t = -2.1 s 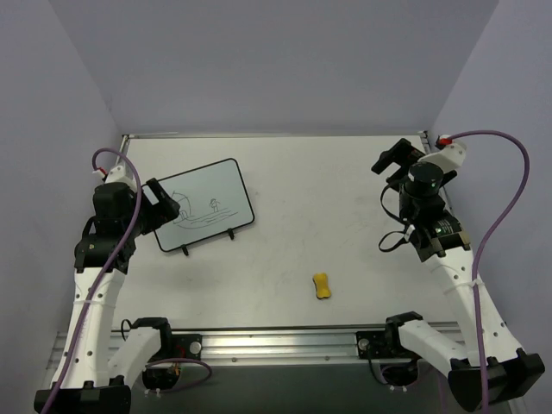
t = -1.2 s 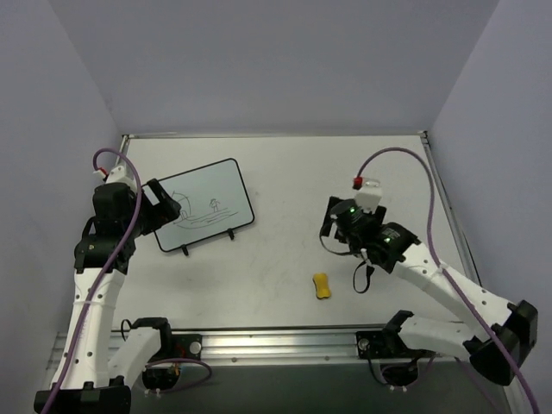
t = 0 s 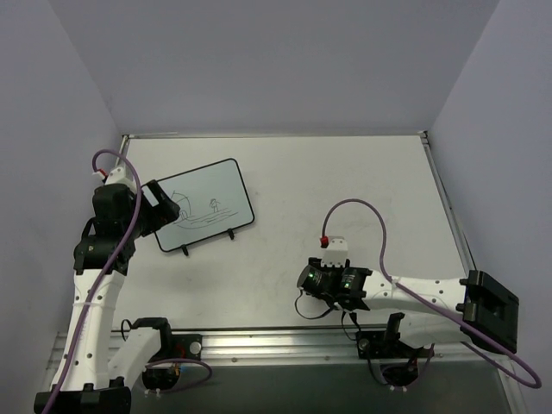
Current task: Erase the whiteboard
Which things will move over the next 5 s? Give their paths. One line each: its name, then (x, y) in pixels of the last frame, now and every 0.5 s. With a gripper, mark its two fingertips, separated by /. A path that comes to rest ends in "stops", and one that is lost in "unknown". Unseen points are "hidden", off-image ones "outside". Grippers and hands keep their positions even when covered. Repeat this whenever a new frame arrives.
yellow eraser: hidden (322, 285) (322, 285) (322, 285) (322, 285) hidden (268, 213) (254, 207) (244, 204) hidden hidden
robot's left gripper: (151, 219)/(178, 206) (150, 219)/(178, 206) (150, 219)/(178, 206) (150, 219)/(178, 206) (149, 220)/(177, 206) (120, 233)/(145, 210) (141, 254)/(151, 229) (147, 247)/(153, 224) (147, 246)/(155, 224) (144, 241)/(152, 221) (144, 239)/(151, 219)
robot's right gripper: (312, 283)/(327, 283) (315, 280)/(327, 281) (314, 283)/(325, 284) (315, 284)/(325, 285) (316, 285)/(323, 286) (290, 259)/(296, 259) (264, 216)/(270, 216) (248, 207)/(254, 207) (235, 197)/(240, 196) (224, 201)/(230, 200) (225, 204)/(231, 203)

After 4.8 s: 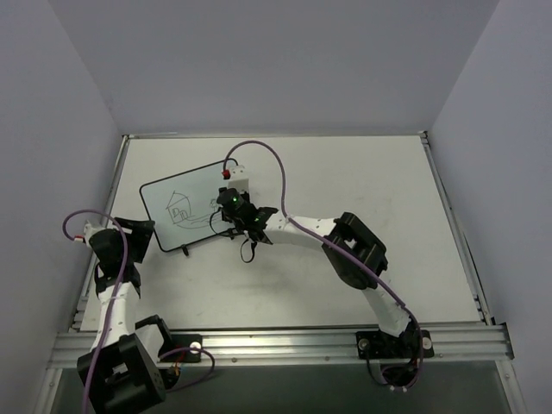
robot's left gripper: (145, 240)/(152, 221) (141, 237)/(148, 214) (133, 209)/(137, 186) (146, 195)/(148, 180) (151, 189)/(152, 185) (154, 191)/(155, 188) (154, 198)/(156, 196) (155, 202)/(157, 201) (159, 206)/(161, 204) (157, 221)/(168, 211) (150, 223)/(162, 210)
robot's right gripper: (225, 204)/(231, 203) (225, 204)/(232, 203) (225, 204)/(231, 204) (225, 205)/(231, 204) (226, 207)/(232, 206) (228, 207)/(234, 206) (230, 206)/(236, 205) (240, 199)/(246, 198) stops

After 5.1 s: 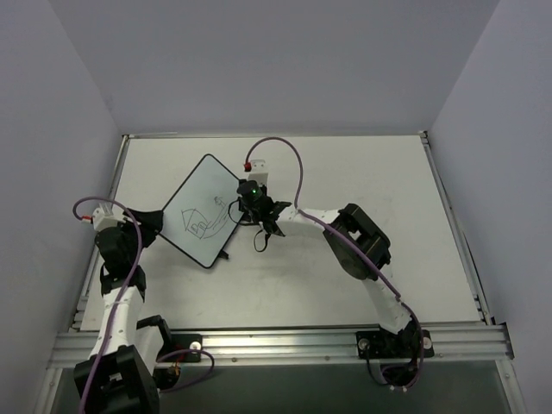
yellow eraser: hidden (248, 192) (242, 193) (230, 197) (224, 203) (226, 205) (226, 205) (227, 204) (230, 204) (234, 201) (225, 196)
robot's left gripper: (151, 221)/(160, 211) (155, 215)/(159, 211) (156, 213)/(159, 210) (158, 213)/(161, 211) (147, 227)/(163, 212) (133, 205)/(147, 186) (158, 196)/(168, 191) (173, 200)/(178, 198) (175, 201)/(179, 199) stops
robot's right gripper: (241, 196)/(246, 196) (244, 189)/(249, 189) (238, 192)/(243, 192) (226, 196)/(231, 195) (221, 204)/(226, 204) (221, 205)/(226, 205) (221, 205)/(226, 205) (222, 205)/(227, 204) (223, 205)/(228, 204) (234, 199)/(239, 199) (223, 194)/(228, 194)

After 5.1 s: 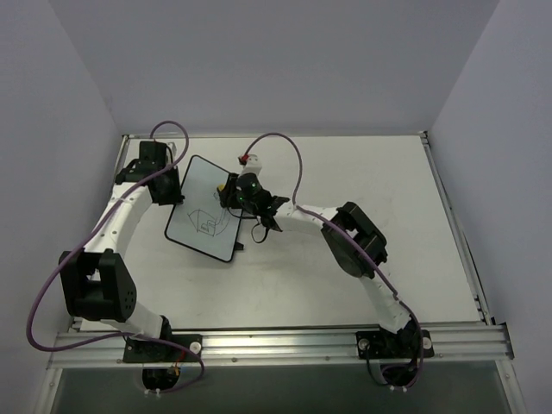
yellow eraser: (223, 195) (220, 195) (221, 193) (207, 193) (212, 197) (229, 204) (223, 210) (224, 217) (224, 223) (234, 223) (219, 220)
robot's right gripper: (218, 194)/(223, 194) (208, 195)/(213, 195) (236, 189)/(241, 190) (208, 190)/(213, 190) (210, 198)/(215, 198) (226, 206)/(231, 206) (217, 210)/(221, 211) (196, 225)/(201, 225) (217, 226)/(221, 226) (232, 223)/(237, 224) (217, 217)/(222, 217)

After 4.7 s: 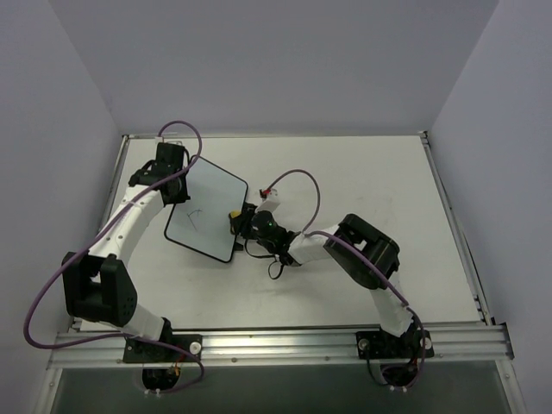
black-framed whiteboard: (209, 209) (208, 209) (211, 214) (215, 220) stops
yellow eraser: (235, 222) (208, 220) (197, 227) (190, 236) (204, 234) (215, 230) hidden hidden hidden hidden (201, 230)
robot's left gripper: (176, 200)/(179, 200) (175, 200)/(178, 200) (175, 201)/(177, 200) (183, 200)/(183, 200) (184, 200)/(184, 200) (186, 201)/(186, 201) (186, 201)/(186, 201) (191, 207)/(191, 207) (189, 207)/(190, 207) (158, 197)/(170, 194) (149, 229)/(158, 222)
robot's right gripper: (231, 222)/(236, 223) (203, 218)/(208, 218) (178, 234)/(183, 233) (178, 238)/(183, 237) (204, 234)/(209, 233) (210, 229)/(216, 228) (201, 226)/(207, 225) (186, 222)/(192, 221) (188, 223)/(194, 222) (195, 229)/(201, 228) (199, 229)/(205, 228)

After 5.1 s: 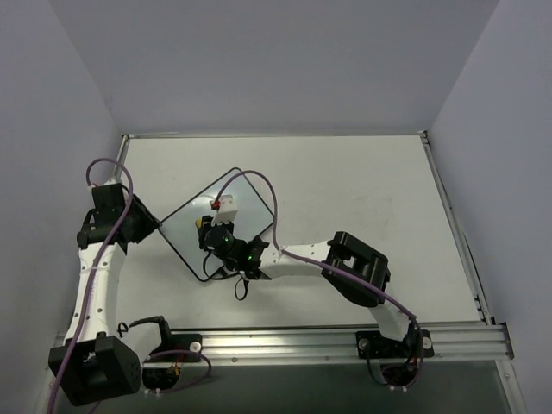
black-framed whiteboard: (217, 223) (217, 223) (216, 223) (211, 221) (210, 220) (210, 220) (211, 219) (211, 219) (211, 218) (212, 209) (215, 210)
yellow eraser: (202, 230) (208, 227) (211, 224) hidden hidden hidden hidden hidden hidden hidden (201, 216)
robot's left gripper: (152, 229)/(161, 223) (156, 237)/(163, 229) (160, 237)/(165, 231) (162, 232)/(163, 231) (144, 229)/(151, 218) (141, 227)/(149, 212) (150, 216)/(156, 207) (152, 211)/(156, 206) (156, 220)/(163, 211) (161, 212)/(163, 210) (167, 214)/(167, 213)
robot's right gripper: (200, 229)/(205, 228) (207, 224)/(213, 223) (207, 222)/(212, 221) (192, 224)/(198, 223) (184, 227)/(190, 225) (182, 225)/(188, 223) (183, 223)/(189, 221) (187, 220)/(192, 218) (188, 221)/(194, 219) (191, 213)/(197, 212) (199, 214)/(205, 213)

